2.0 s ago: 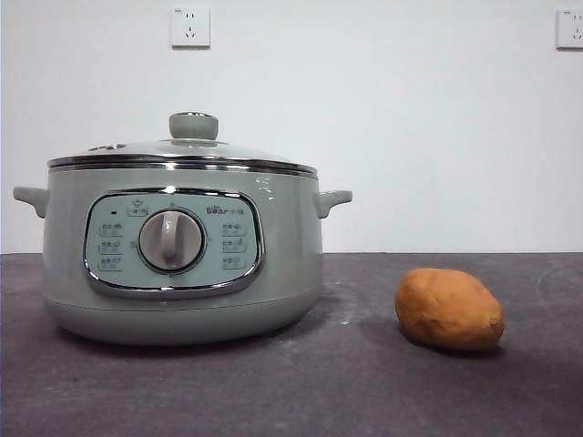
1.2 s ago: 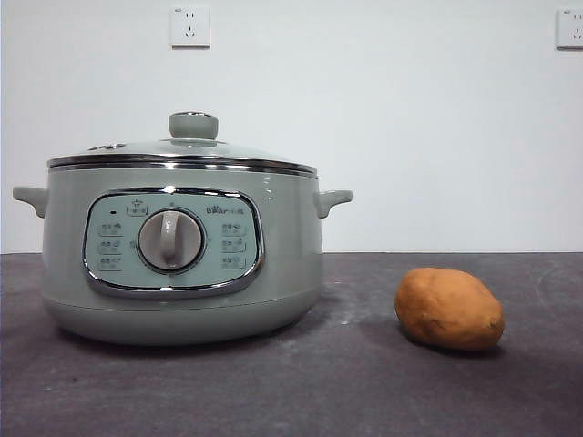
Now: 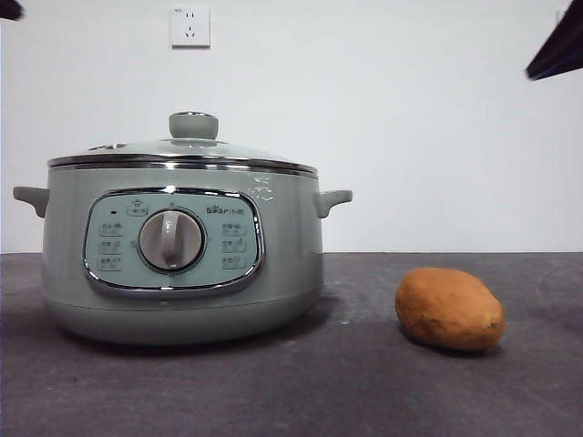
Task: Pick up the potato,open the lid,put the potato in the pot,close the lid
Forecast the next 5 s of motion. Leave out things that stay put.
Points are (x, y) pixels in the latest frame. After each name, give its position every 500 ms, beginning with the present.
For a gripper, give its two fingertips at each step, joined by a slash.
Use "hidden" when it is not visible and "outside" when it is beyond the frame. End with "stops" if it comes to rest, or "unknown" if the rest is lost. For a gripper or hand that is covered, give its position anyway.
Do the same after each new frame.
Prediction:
orange-brown potato: (449, 309) (449, 309) (449, 309) (459, 303) (500, 202) (515, 161) (517, 156) (471, 99) (343, 42) hidden hidden
glass pot lid with knob: (183, 150) (183, 150) (183, 150) (183, 150) (183, 150) (183, 150) (183, 150) (157, 86) hidden hidden hidden
left gripper: (21, 11)/(18, 17) (73, 27)/(49, 62) (76, 13)/(52, 46) (76, 12)/(53, 46) (98, 9)/(72, 42) (207, 64)/(166, 85) (222, 126)/(174, 132) (222, 134)/(173, 137) outside outside outside
right gripper: (527, 72)/(531, 78) (473, 83)/(544, 142) (390, 221)/(485, 232) (407, 317)/(491, 304) (441, 215)/(537, 199) (454, 176)/(548, 160) (455, 170)/(549, 155) (413, 105)/(506, 105) (296, 36)/(376, 58) (204, 124)/(268, 141) (180, 221)/(243, 226)

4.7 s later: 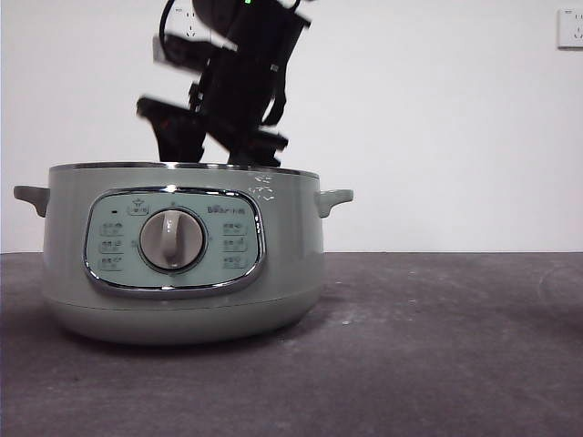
glass pot lid with knob: hidden hidden hidden hidden (160, 102) (182, 147) stops
left gripper: outside outside outside outside (203, 76)/(151, 77) (223, 129)/(174, 131) (215, 97)/(162, 104) (209, 52)/(150, 66) (48, 46)/(44, 53) (42, 73)/(38, 81) outside
right gripper: (185, 204)/(243, 209) (175, 236)/(242, 241) (263, 119)/(297, 119) (333, 21)/(341, 16) outside outside outside outside (525, 72)/(530, 80) (531, 88)/(537, 97) (537, 103)/(544, 112)

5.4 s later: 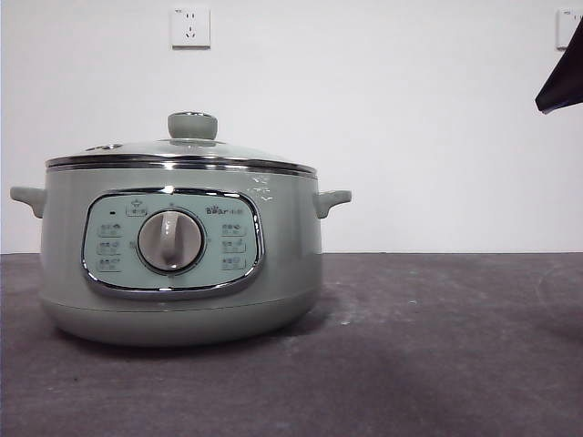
right gripper: (537, 103)/(544, 112) (537, 103)/(544, 112) (549, 102)/(556, 111) outside outside outside outside outside outside outside outside

